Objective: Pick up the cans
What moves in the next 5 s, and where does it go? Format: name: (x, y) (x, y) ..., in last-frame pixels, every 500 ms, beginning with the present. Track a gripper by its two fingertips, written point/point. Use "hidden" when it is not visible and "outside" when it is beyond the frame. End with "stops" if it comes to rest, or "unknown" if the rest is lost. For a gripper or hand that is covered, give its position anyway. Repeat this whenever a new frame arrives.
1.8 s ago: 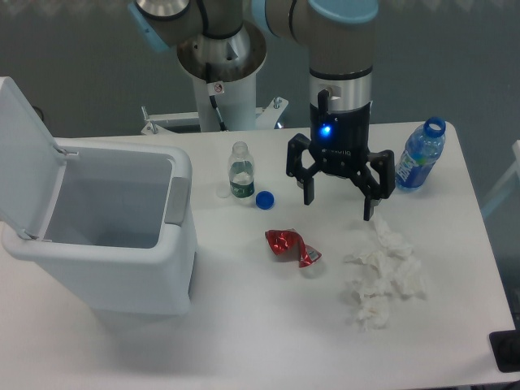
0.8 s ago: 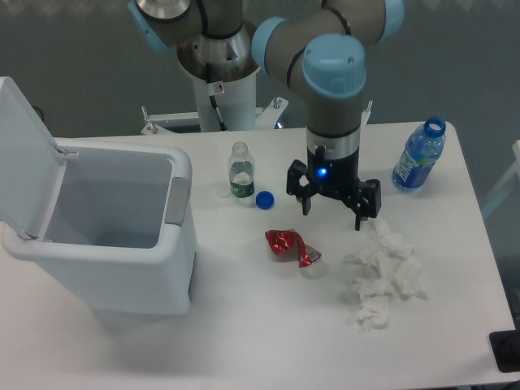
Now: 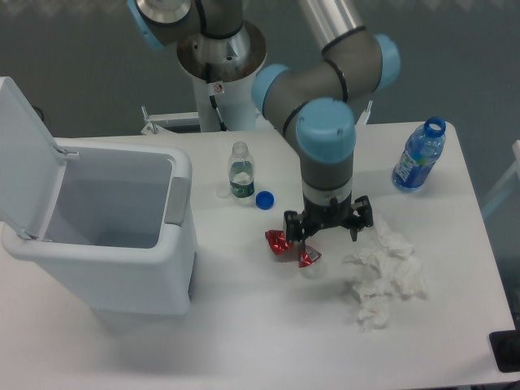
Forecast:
gripper: (352, 237)/(306, 247) (339, 247)/(297, 259) (330, 248)/(289, 259) (333, 253)/(292, 264) (333, 255)/(293, 265) (326, 256)/(285, 266) (318, 259)/(278, 268) (322, 260)/(281, 269) (325, 261)/(286, 269) (323, 261)/(289, 268) (320, 262)/(295, 268)

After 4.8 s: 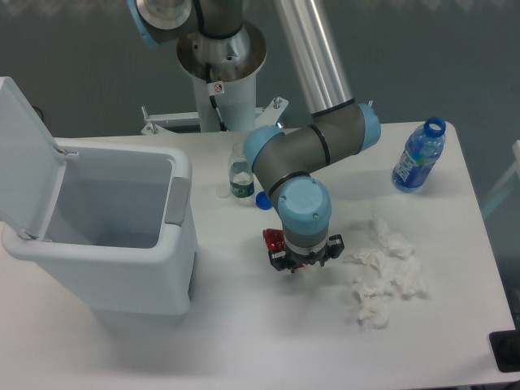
crushed red can: (289, 247) (275, 253) stops
gripper: (321, 262)/(293, 268) (320, 262)/(296, 267) (333, 261)/(307, 267) (337, 263)/(290, 266) (314, 271)/(269, 271) (297, 276)/(253, 274) (288, 271)/(245, 268) (285, 268)/(243, 265) (284, 267)/(244, 265) (281, 267)/(247, 265) (278, 267)/(252, 266)

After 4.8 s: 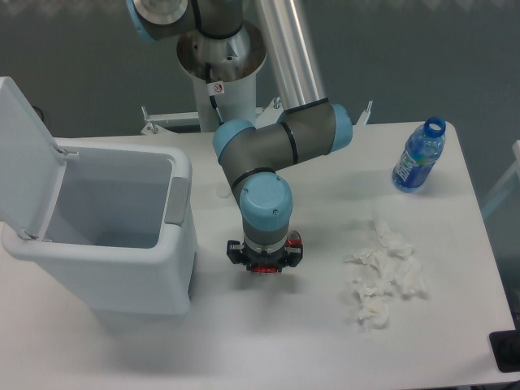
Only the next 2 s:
crushed red can: (275, 253) (275, 253) (291, 258) (323, 241) (348, 227)
gripper: (279, 267)/(250, 266) (277, 268)/(254, 266) (289, 275)/(266, 271) (338, 256)/(314, 247) (341, 232)/(319, 219)

